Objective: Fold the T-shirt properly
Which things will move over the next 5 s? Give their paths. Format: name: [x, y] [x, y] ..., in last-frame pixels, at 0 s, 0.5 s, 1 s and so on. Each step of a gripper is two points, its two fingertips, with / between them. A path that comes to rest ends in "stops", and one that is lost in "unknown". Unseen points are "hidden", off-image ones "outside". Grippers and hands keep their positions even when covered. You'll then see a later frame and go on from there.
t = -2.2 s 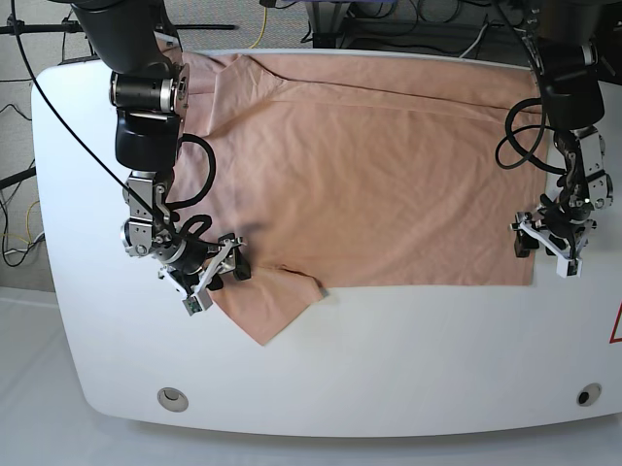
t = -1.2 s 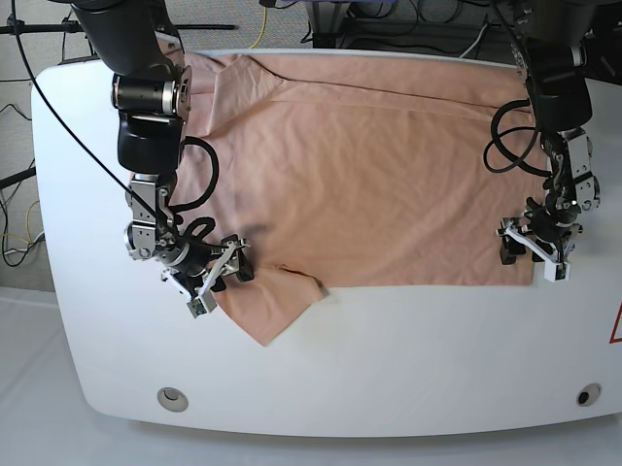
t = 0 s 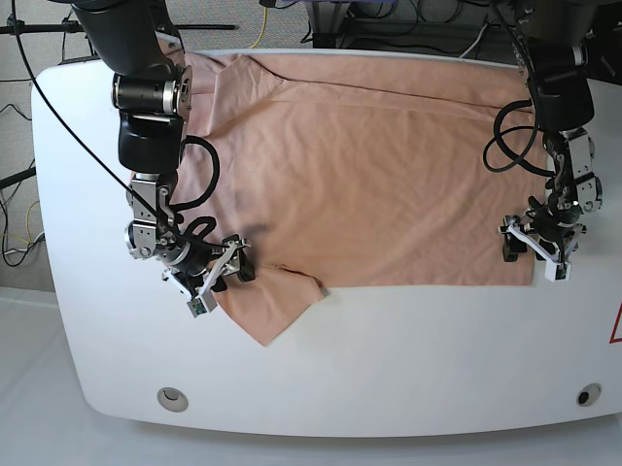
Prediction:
robot's left gripper: [538, 260]/[510, 261] [523, 268]/[496, 266] [518, 267]/[503, 266] [522, 269]/[498, 268] [524, 270]/[497, 268] [513, 266]/[511, 266] [514, 266]/[512, 266] [515, 266]/[512, 266] [514, 266]/[513, 266] stops
robot's right gripper: [251, 275]/[228, 282] [251, 275]/[227, 283] [251, 276]/[227, 283] [250, 276]/[227, 284] [251, 276]/[228, 284] [251, 276]/[228, 284] [240, 279]/[237, 280] [243, 292]/[231, 296] [251, 284]/[224, 293] [231, 283]/[231, 283] [202, 309]/[188, 314]

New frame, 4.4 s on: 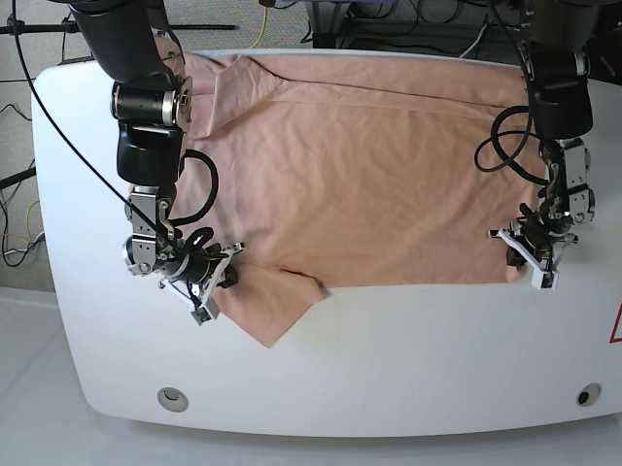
robot's right gripper: [235, 282]/[234, 282] [207, 308]/[196, 311] [216, 298]/[201, 301] [229, 296]/[207, 300] [233, 297]/[207, 301] [238, 293]/[224, 295] [233, 291]/[231, 291] [229, 301]/[228, 301] [215, 318]/[213, 319] [205, 304]/[203, 305] [195, 285]/[194, 286]

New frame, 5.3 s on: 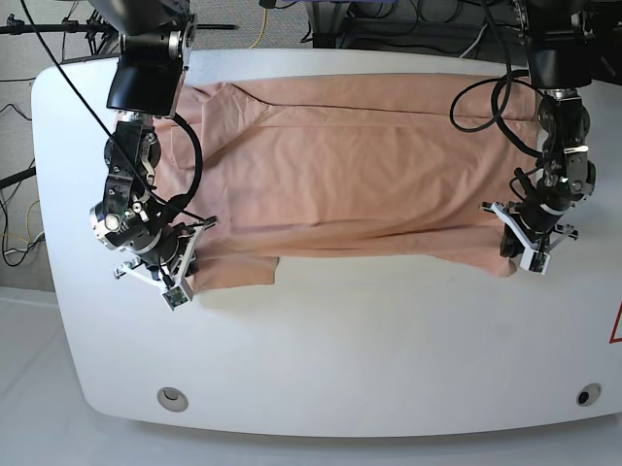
peach T-shirt: [334, 173] [335, 167] [335, 161] [332, 154] [326, 146] stops
robot's left gripper: [507, 257]/[507, 257] [509, 258]/[508, 258] [510, 255]/[509, 254] [517, 216]/[516, 216] [516, 201]/[515, 200] [513, 184]/[512, 184] [515, 184]/[512, 182] [528, 189]/[506, 177] [545, 195]/[520, 182] [548, 201]/[522, 190] [540, 196]/[513, 184]
robot's right gripper: [191, 272]/[190, 272] [184, 243]/[182, 244] [167, 228]/[165, 229] [168, 201]/[166, 202] [169, 192]/[167, 193] [168, 180]/[166, 180] [180, 172]/[152, 185] [180, 170]/[149, 185] [183, 172]/[151, 188] [187, 179]/[155, 195] [189, 179]/[161, 192]

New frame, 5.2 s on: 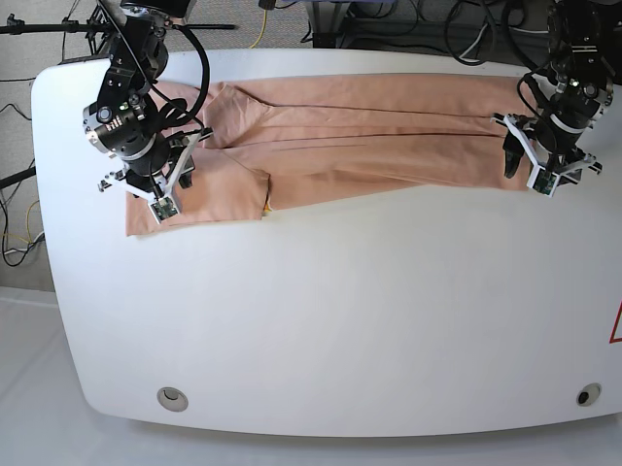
peach T-shirt: [322, 144] [322, 144] [322, 144] [324, 149] [328, 155] stops
robot's left gripper: [537, 191]/[510, 178] [511, 187]/[505, 184] [505, 177]/[493, 172] [511, 172]/[489, 163] [483, 169]/[479, 168] [493, 168]/[489, 167] [503, 179]/[489, 174] [502, 209]/[500, 208] [498, 214]/[495, 213] [517, 216]/[499, 211] [558, 202]/[541, 200]
robot's right gripper: [184, 186]/[171, 191] [174, 169]/[171, 170] [192, 168]/[188, 170] [197, 168]/[193, 169] [210, 179]/[206, 180] [199, 190]/[196, 191] [199, 187]/[196, 188] [200, 189]/[196, 190] stops

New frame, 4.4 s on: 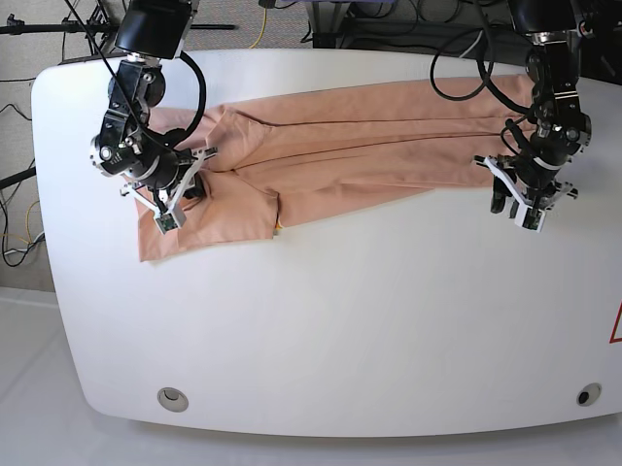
robot's left gripper: [511, 217]/[497, 213] [556, 205]/[539, 203] [547, 192]/[532, 191] [522, 196]/[510, 195] [534, 187]/[511, 185] [539, 191]/[520, 190] [533, 196]/[531, 196] [534, 212]/[533, 211] [541, 210]/[540, 210] [550, 204]/[550, 204] [567, 183]/[543, 181]

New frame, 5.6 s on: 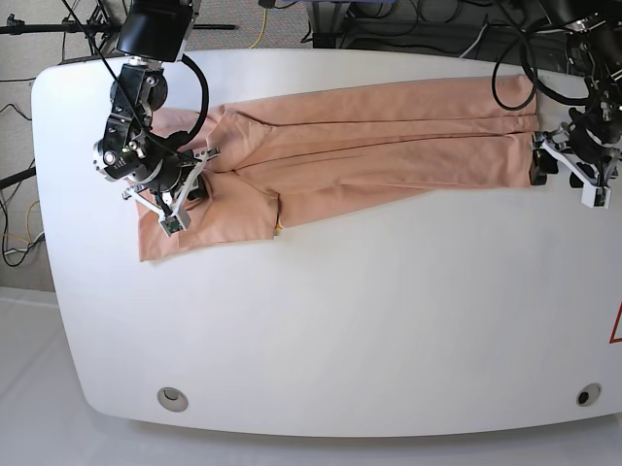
robot's left gripper: [572, 187]/[537, 185] [573, 182]/[540, 180] [552, 175]/[522, 174] [547, 179]/[519, 178] [533, 179]/[503, 177] [523, 176]/[510, 176] [532, 177]/[525, 177] [530, 186]/[528, 185] [550, 192]/[548, 191] [558, 183]/[554, 183] [560, 179]/[559, 179]

